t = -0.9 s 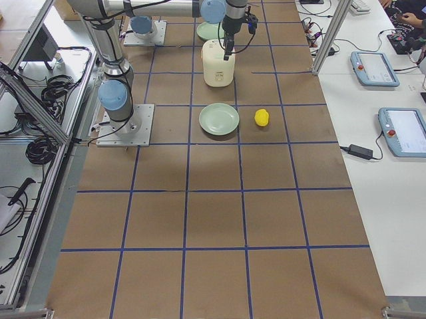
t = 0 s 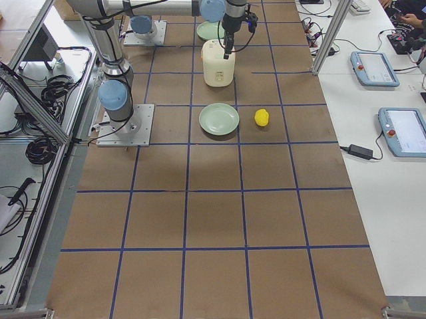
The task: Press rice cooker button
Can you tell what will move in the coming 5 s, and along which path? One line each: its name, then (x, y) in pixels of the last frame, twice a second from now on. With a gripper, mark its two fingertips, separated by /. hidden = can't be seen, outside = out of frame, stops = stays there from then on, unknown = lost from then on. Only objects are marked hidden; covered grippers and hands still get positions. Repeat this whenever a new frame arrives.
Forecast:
cream rice cooker: (218, 63) (218, 63) (218, 63) (218, 63) (218, 63) (218, 58) (218, 53) (218, 49) stops
black robot gripper: (225, 59)/(226, 58) (224, 55)/(225, 54) (223, 51)/(224, 50) (222, 51)/(223, 50) (220, 55)/(222, 54) (224, 51)/(226, 51) (228, 47)/(230, 47) (232, 45)/(233, 44) (234, 50)/(236, 49) (236, 55)/(238, 54) (236, 55)/(237, 54)

